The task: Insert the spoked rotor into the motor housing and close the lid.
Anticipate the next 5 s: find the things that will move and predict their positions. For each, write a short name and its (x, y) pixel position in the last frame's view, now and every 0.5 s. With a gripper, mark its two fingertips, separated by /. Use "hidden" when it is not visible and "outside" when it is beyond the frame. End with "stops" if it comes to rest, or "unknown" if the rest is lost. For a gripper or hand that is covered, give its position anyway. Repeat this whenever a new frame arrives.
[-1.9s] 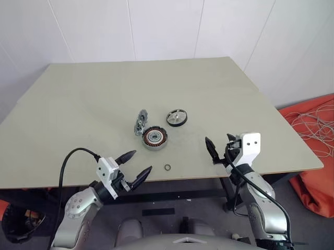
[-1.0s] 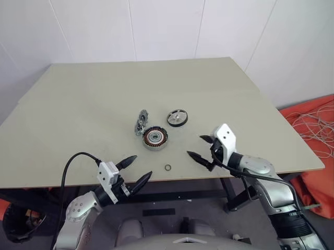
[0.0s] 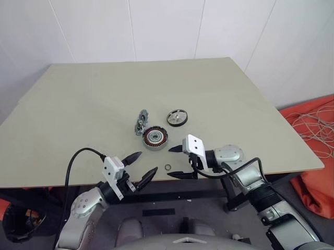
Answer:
small metal ring: (168, 167) (168, 167) (166, 163) (163, 153) (159, 143) (155, 137) stops
left gripper: (142, 152)/(158, 167) (143, 149)/(159, 163) (142, 146)/(160, 161) (140, 147)/(157, 161) (137, 149)/(154, 162) stops
right gripper: (167, 174)/(169, 151) (164, 177)/(164, 154) (162, 171)/(163, 153) (160, 159)/(160, 146) (158, 147)/(158, 139) (153, 140)/(155, 135) (150, 138)/(152, 134) (150, 137)/(153, 134) (147, 141)/(151, 129) (151, 133)/(152, 127) (150, 134)/(151, 132)

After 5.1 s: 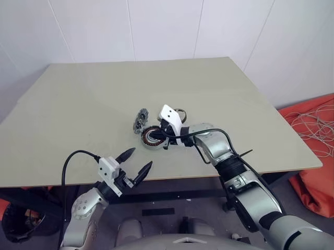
right gripper: (149, 135)/(150, 133) (151, 136)/(152, 134) (151, 136)/(152, 134) (148, 136)/(149, 134) (156, 128)/(157, 126) (167, 117)/(177, 106) (178, 114)/(193, 106) (176, 116)/(186, 116) (174, 114)/(177, 113) (175, 116)/(178, 116) (175, 118)/(178, 119)

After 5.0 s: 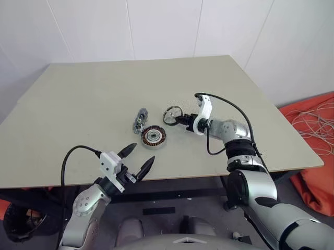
spoked rotor: (173, 116) (172, 113) (163, 121) (157, 127) (154, 131) (154, 132) (154, 133) (158, 136) (157, 138) (157, 139) (154, 139)
grey motor lid: (140, 121) (140, 121) (142, 121) (142, 120) (142, 120) (142, 120) (142, 120) (143, 126) (142, 129) (140, 130) (138, 130)
left gripper: (137, 143)/(155, 156) (136, 144)/(154, 157) (136, 146)/(153, 159) (135, 148)/(152, 161) (134, 148)/(151, 161) (134, 149)/(151, 161) (136, 147)/(153, 160) stops
right gripper: (175, 118)/(178, 119) (173, 115)/(176, 117) (166, 124)/(170, 126) (161, 130)/(164, 132) (158, 134)/(162, 136) (157, 134)/(161, 136) (154, 127)/(159, 138) (163, 127)/(169, 137) (162, 127)/(167, 133) (160, 129)/(162, 128) (151, 129)/(153, 127)

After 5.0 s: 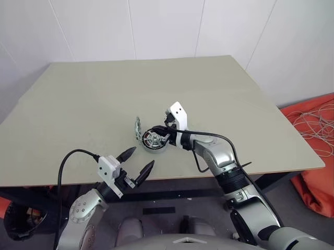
grey motor lid: (138, 130) (138, 130) (138, 130) (138, 130) (138, 130) (138, 130) (139, 130) (140, 130) (147, 130) (154, 132) (158, 135)
left gripper: (136, 147)/(154, 160) (137, 144)/(155, 157) (137, 147)/(154, 160) (132, 147)/(150, 159) (122, 144)/(139, 155) (121, 135)/(132, 143) (120, 127)/(124, 130) (127, 122)/(127, 123) (141, 122)/(141, 124) (155, 124)/(156, 126) (160, 132)/(161, 134)
right gripper: (151, 129)/(153, 127) (153, 137)/(155, 135) (158, 134)/(159, 132) (161, 135)/(162, 133) (172, 134)/(173, 133) (173, 134)/(174, 133) (174, 134)/(175, 132) (175, 134)/(175, 132) (174, 133)/(175, 132) (173, 132)/(174, 131) (175, 127)/(176, 126)

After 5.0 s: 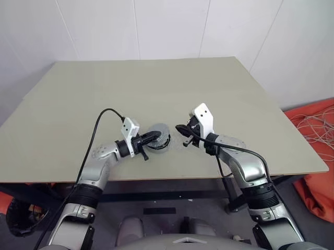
grey motor lid: (158, 135) (158, 137) (158, 136) (158, 136) (158, 136) (158, 137) (157, 137) (155, 137) (151, 133) (154, 135) (154, 136)
left gripper: (160, 132)/(161, 134) (162, 134)/(162, 136) (151, 128)/(154, 132) (138, 127)/(145, 136) (137, 131)/(148, 142) (137, 134)/(150, 148) (138, 136)/(152, 151) (141, 135)/(154, 151) stops
right gripper: (175, 127)/(176, 126) (174, 125)/(175, 124) (174, 125)/(175, 124) (171, 126)/(173, 124) (163, 129)/(169, 123) (156, 133)/(165, 122) (151, 140)/(161, 124) (152, 142)/(160, 126) (157, 135)/(159, 133) (154, 136)/(159, 125) (147, 144)/(154, 124)

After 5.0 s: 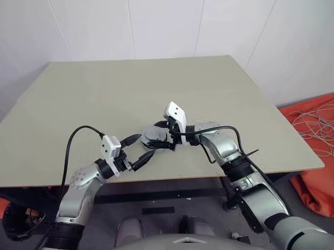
right gripper: (147, 144)/(154, 124) (148, 143)/(153, 125) (148, 142)/(153, 126) (150, 143)/(155, 128) (150, 147)/(155, 131) (150, 147)/(154, 131) (150, 147)/(154, 130) (149, 147)/(153, 131) (149, 146)/(152, 130) stops

